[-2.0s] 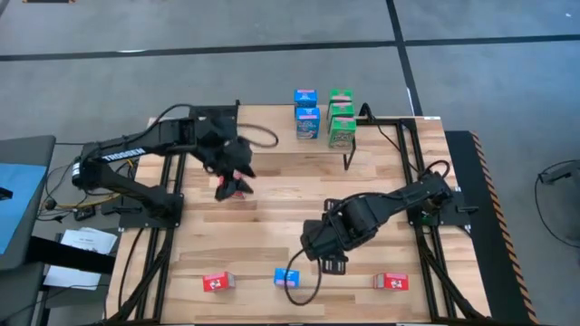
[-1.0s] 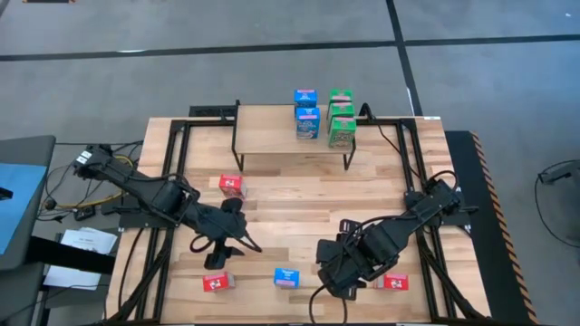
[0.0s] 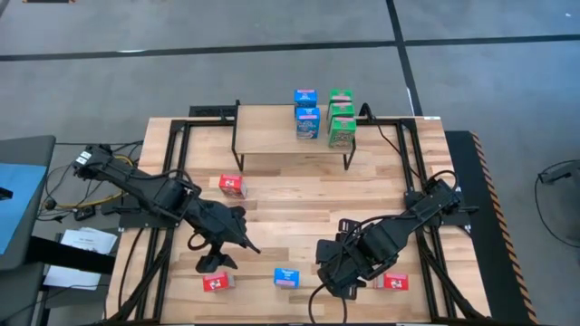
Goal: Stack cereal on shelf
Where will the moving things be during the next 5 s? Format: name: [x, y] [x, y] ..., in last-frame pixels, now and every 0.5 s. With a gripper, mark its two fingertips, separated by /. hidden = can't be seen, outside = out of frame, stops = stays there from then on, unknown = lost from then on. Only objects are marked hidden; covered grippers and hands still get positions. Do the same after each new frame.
robot's left gripper: [247, 248]/[238, 267] [260, 245]/[253, 266] [274, 254]/[268, 275] [282, 258]/[277, 279] [280, 264]/[275, 285] [281, 264]/[277, 286] [284, 268]/[281, 289] [285, 267]/[282, 288] [285, 268]/[282, 287] [284, 273]/[282, 285] [288, 269]/[286, 281]

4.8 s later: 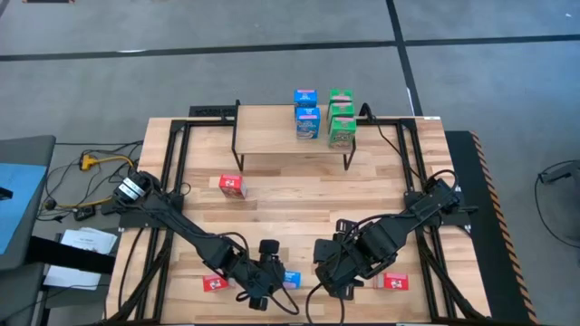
blue cereal box: [288, 281] [295, 270] [294, 246] [283, 215] [279, 209] [277, 210] [277, 212] [279, 205] [285, 181] stops
robot's left gripper: [286, 272]/[284, 285] [293, 262]/[290, 275] [291, 239]/[288, 252] [280, 205]/[278, 218] [274, 202]/[272, 216] [272, 203]/[271, 216] [272, 206]/[270, 219] [274, 196]/[273, 210] [281, 175]/[281, 188] [283, 173]/[283, 186] [285, 172]/[285, 186]
robot's right gripper: [331, 271]/[334, 251] [329, 268]/[331, 248] [328, 262]/[327, 242] [324, 241]/[323, 222] [315, 241]/[316, 222] [316, 240]/[315, 221] [312, 232]/[313, 213] [310, 225]/[311, 206] [309, 197]/[310, 177] [299, 186]/[299, 166] [297, 186]/[297, 166]

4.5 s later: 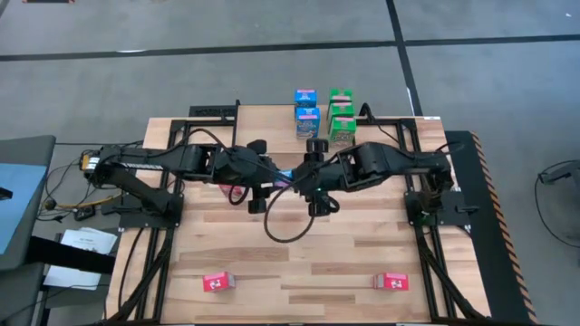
blue cereal box: [285, 179] [285, 179] [285, 178] [285, 177] [285, 177] [289, 168] [295, 154] [303, 141] [308, 129] [314, 148] [314, 161]
robot's left gripper: [283, 173]/[283, 186] [285, 172]/[285, 186] [287, 172]/[286, 185] [287, 167]/[287, 181] [287, 167]/[287, 181] [287, 163]/[287, 182] [274, 151]/[275, 171] [253, 147]/[254, 167] [244, 149]/[245, 169] stops
robot's right gripper: [299, 186]/[299, 166] [297, 186]/[297, 166] [297, 186]/[297, 166] [297, 183]/[298, 164] [297, 182]/[298, 165] [297, 182]/[298, 165] [299, 179]/[300, 163] [311, 148]/[312, 131] [317, 130]/[316, 115] [320, 143]/[318, 129] [323, 166]/[322, 153]

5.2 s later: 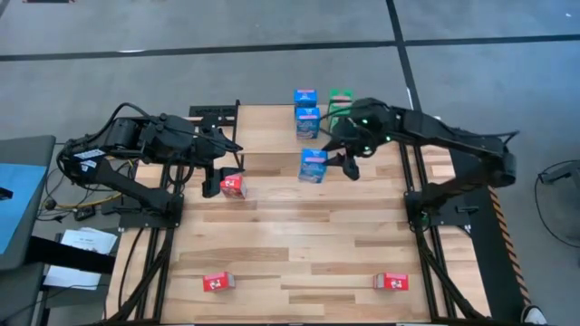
blue cereal box: [313, 166] [303, 148] [303, 144] [304, 142] [304, 141] [305, 140] [305, 139] [306, 138] stops
robot's right gripper: [322, 165]/[321, 153] [312, 149]/[314, 136] [312, 144]/[313, 131] [316, 140]/[316, 127] [313, 137]/[314, 125] [311, 139]/[312, 127] [313, 137]/[313, 125] [313, 135]/[313, 123] stops

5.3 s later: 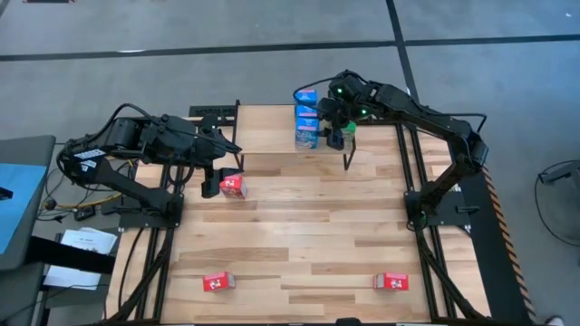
robot's left gripper: [242, 150]/[243, 170] [242, 150]/[244, 170] [242, 150]/[243, 170] [242, 150]/[243, 170] [242, 150]/[243, 170] [242, 150]/[243, 170] [242, 147]/[244, 166] [242, 148]/[245, 166] [227, 159]/[227, 178] [223, 162]/[221, 180] [233, 179]/[229, 195]
robot's right gripper: [315, 135]/[316, 120] [315, 135]/[316, 119] [318, 132]/[320, 115] [321, 139]/[323, 123] [324, 165]/[327, 150] [337, 190]/[341, 175] [341, 207]/[344, 191] [345, 220]/[347, 203] [348, 223]/[350, 206] [345, 216]/[347, 197] [344, 216]/[346, 198]

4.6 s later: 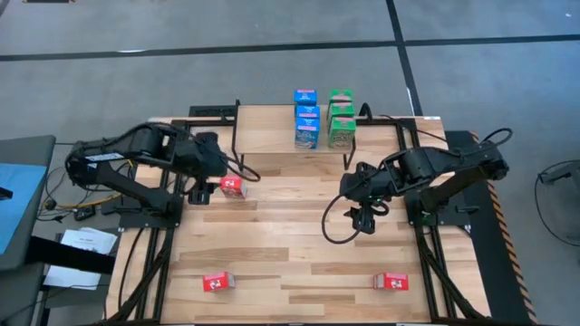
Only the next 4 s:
red cereal box: [233, 187] [233, 187] [233, 187] [233, 187] [233, 187] [233, 187] [235, 185] [246, 154] [259, 116]
robot's left gripper: [224, 166]/[222, 184] [235, 180]/[231, 196] [236, 175]/[233, 190] [234, 173]/[232, 188] [234, 175]/[232, 189] [234, 178]/[232, 191] [234, 179]/[233, 187] [240, 161]/[240, 170] [248, 109]/[249, 120]

